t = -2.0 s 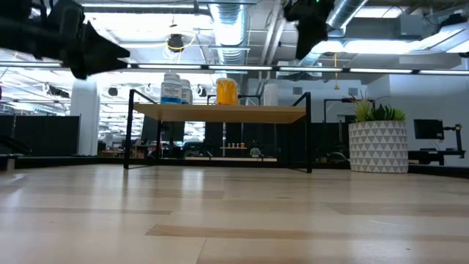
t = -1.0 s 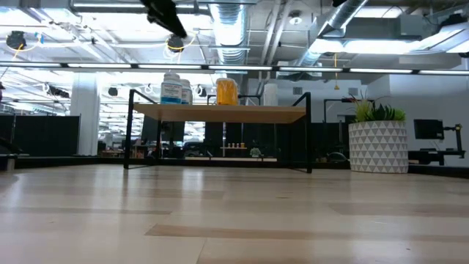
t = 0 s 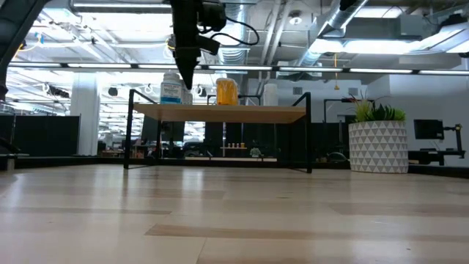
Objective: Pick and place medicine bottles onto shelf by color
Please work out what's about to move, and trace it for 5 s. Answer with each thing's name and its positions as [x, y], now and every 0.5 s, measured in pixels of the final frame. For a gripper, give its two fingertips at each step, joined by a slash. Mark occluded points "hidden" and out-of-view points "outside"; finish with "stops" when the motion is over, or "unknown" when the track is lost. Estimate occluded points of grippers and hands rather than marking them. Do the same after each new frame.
robot's left gripper: [188, 89]/[188, 89] [197, 87]/[197, 87] [199, 82]/[199, 82] [175, 81]/[175, 81] [165, 68]/[165, 68] [152, 86]/[152, 86] [158, 92]/[158, 92] [160, 91]/[160, 91] [161, 88]/[161, 88] [147, 44]/[147, 44] [128, 23]/[128, 23]

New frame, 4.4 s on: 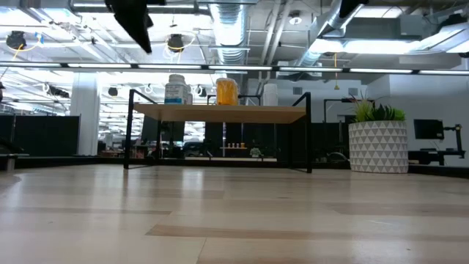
robot's left gripper: [149, 55]/[149, 55] [131, 24]/[131, 24] [123, 43]/[123, 43] [121, 56]/[121, 56] stops
robot's right gripper: [339, 13]/[339, 18] [340, 6]/[339, 11] [341, 5]/[339, 10] [341, 4]/[340, 9] outside [383, 0]/[375, 9] [379, 40]/[372, 47] [378, 61]/[371, 65] stops

